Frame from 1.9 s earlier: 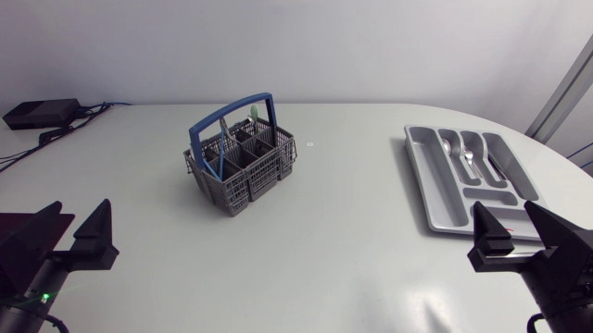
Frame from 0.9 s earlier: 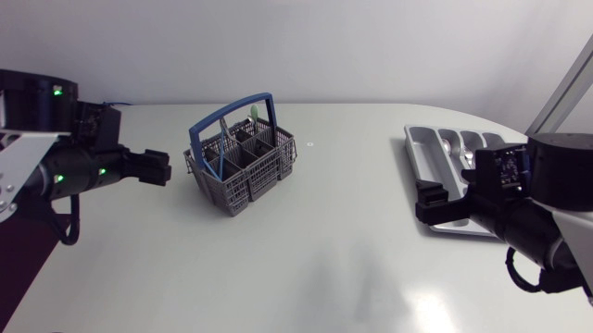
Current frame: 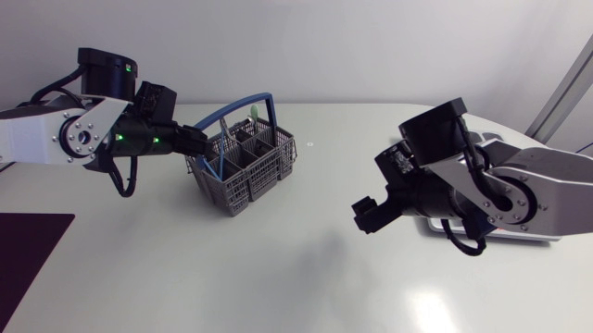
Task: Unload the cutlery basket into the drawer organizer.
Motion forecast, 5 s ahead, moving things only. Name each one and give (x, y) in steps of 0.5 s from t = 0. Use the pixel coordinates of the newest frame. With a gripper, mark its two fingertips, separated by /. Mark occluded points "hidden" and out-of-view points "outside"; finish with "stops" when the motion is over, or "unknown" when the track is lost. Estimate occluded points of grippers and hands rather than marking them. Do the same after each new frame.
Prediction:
gray cutlery basket with blue handle: (239, 160) (233, 183) (223, 203) (221, 206) (222, 204) (223, 200) (234, 198) (260, 198) (262, 195) stops
blue chopstick: (221, 167) (211, 196) (203, 218) (202, 222) (203, 219) (204, 216) (206, 208) (233, 196) stops
blue chopstick: (217, 177) (207, 208) (196, 236) (195, 240) (195, 237) (196, 233) (195, 215) (218, 199) (219, 198) hidden hidden
large metal spoon: (234, 145) (226, 170) (214, 191) (212, 194) (214, 191) (216, 188) (228, 182) (257, 180) (260, 179) stops
robot's left gripper: (197, 135)/(210, 138) (188, 158)/(194, 161) (146, 196)/(163, 207) (121, 208)/(130, 213) (146, 232)/(147, 232) (173, 225)/(173, 225) (184, 200)/(184, 200) (218, 194)/(219, 194) (170, 169)/(183, 178) (226, 176)/(240, 192) (243, 176)/(255, 187)
robot's right gripper: (357, 210)/(393, 189) (354, 206)/(390, 185) (342, 209)/(378, 185) (317, 187)/(345, 169) (303, 175)/(307, 173) (285, 183)/(288, 181) (290, 203)/(292, 201) (316, 221)/(319, 219) (325, 212)/(349, 195) (328, 214)/(355, 193) (327, 214)/(354, 192)

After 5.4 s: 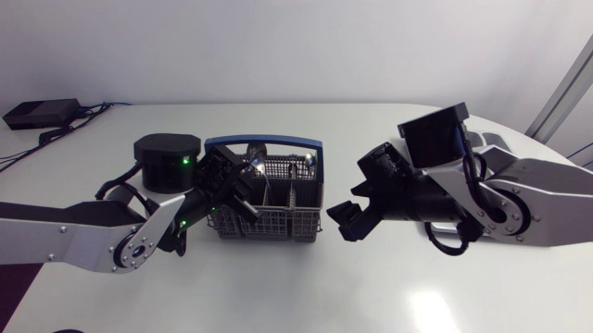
blue chopstick: (235, 191) hidden hidden hidden hidden hidden hidden (236, 178) (234, 158) (262, 139) (283, 153)
robot's left gripper: (249, 164)/(257, 171) (254, 169)/(259, 173) (254, 166)/(254, 166) (249, 164)/(257, 171) (248, 161)/(260, 170) (253, 155)/(264, 163) (254, 157)/(255, 158) (245, 155)/(246, 155) (251, 119)/(252, 120) (272, 97)/(272, 97) (294, 113)/(295, 113)
robot's right gripper: (326, 215)/(353, 193) (327, 218)/(353, 197) (326, 221)/(353, 199) (327, 223)/(353, 202) (327, 223)/(353, 202) (326, 224)/(353, 203) (327, 228)/(354, 205) (322, 231)/(350, 206) (325, 225)/(354, 200) (309, 201)/(338, 174) (281, 180)/(310, 155)

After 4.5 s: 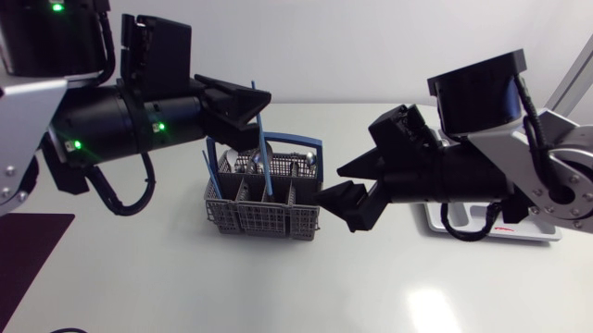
blue chopstick: (262, 139) (283, 153) (287, 158) (298, 170) (380, 157) (441, 165) (441, 180) (433, 197) stops
robot's left gripper: (272, 97)/(272, 97) (294, 113)/(295, 113) (295, 112)/(296, 112) (270, 85)/(283, 82) (161, 57)/(176, 55) (176, 117)/(188, 122) (176, 144)/(185, 150) (189, 152)/(197, 157) (198, 150)/(205, 153) (206, 152)/(211, 154) (208, 155)/(209, 155)
robot's right gripper: (309, 201)/(338, 174) (281, 180)/(310, 155) (279, 176)/(286, 170) (286, 191)/(286, 190) (384, 158)/(385, 158) (439, 177)/(440, 177) (436, 188)/(439, 188) (421, 189)/(450, 189) (414, 182)/(447, 180) stops

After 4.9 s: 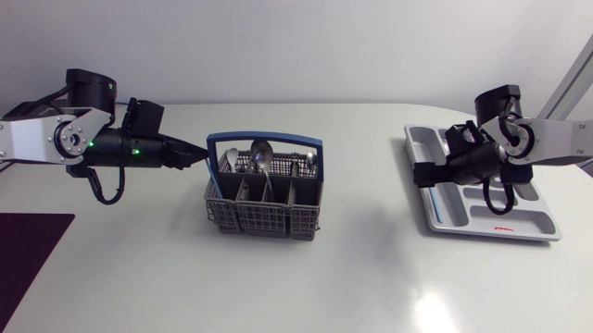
blue chopstick: (216, 185) (207, 164) (216, 134) (279, 177) (299, 191) (295, 189) (330, 180) (426, 159) (443, 175) (441, 191) (435, 197)
robot's left gripper: (210, 154)/(211, 154) (203, 134)/(204, 134) (192, 65)/(192, 66) (274, 124)/(274, 124) (295, 134)/(296, 134) (296, 136)/(296, 136) (267, 84)/(281, 76) (181, 72)/(196, 66) (174, 152)/(193, 163) (189, 181)/(207, 198) (203, 186)/(220, 203)
robot's right gripper: (412, 183)/(447, 181) (409, 182)/(444, 178) (373, 166)/(410, 150) (321, 193)/(354, 162) (292, 206)/(313, 182) (291, 203)/(295, 199) (295, 203)/(296, 202) (419, 167)/(419, 167) (445, 181)/(446, 181) (439, 193)/(445, 193) (406, 163)/(434, 159)

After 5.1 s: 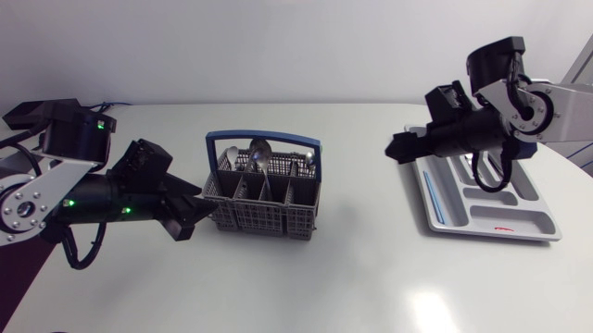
gray cutlery basket with blue handle: (262, 189) (262, 189) (260, 193) (267, 201) (272, 206) stops
large metal spoon: (265, 171) (265, 171) (262, 176) (264, 181) (266, 185) (266, 185) (262, 186) (265, 185) (272, 172) (337, 140) (360, 156)
robot's left gripper: (202, 191)/(219, 208) (193, 210)/(205, 222) (210, 209)/(216, 214) (218, 185)/(224, 189) (205, 172)/(216, 180) (191, 166)/(205, 177) (193, 165)/(207, 178) (195, 168)/(209, 181) (205, 164)/(220, 179) (248, 124)/(264, 143) (301, 164)/(316, 188)
robot's right gripper: (384, 155)/(412, 150) (326, 155)/(344, 150) (301, 154)/(307, 153) (291, 200)/(297, 196) (297, 181)/(312, 173) (274, 168)/(291, 160) (271, 164)/(282, 157) (278, 162)/(279, 161) (296, 140)/(296, 140) (367, 109)/(367, 108) (398, 119)/(398, 119)

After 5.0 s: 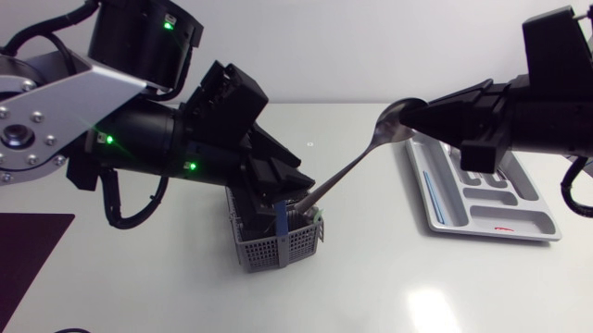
large metal spoon: (360, 156) (361, 161) (360, 170) (356, 163) (340, 126) (337, 115) (346, 108) (405, 116) (463, 129) (476, 139) (468, 145)
robot's left gripper: (301, 164)/(316, 188) (321, 193)/(334, 219) (331, 209)/(334, 215) (332, 202)/(333, 203) (328, 159)/(328, 159) (328, 144)/(328, 145) (328, 138)/(331, 139) (300, 99)/(328, 112) (236, 103)/(264, 120) (189, 142)/(215, 159) (193, 154)/(216, 170)
robot's right gripper: (398, 119)/(398, 119) (396, 125)/(396, 125) (393, 134)/(393, 134) (397, 119)/(406, 115) (350, 131)/(366, 129) (324, 108)/(337, 110) (323, 105)/(323, 105) (374, 107)/(375, 107) (457, 125)/(457, 125) (469, 142)/(470, 142) (458, 152)/(459, 152)

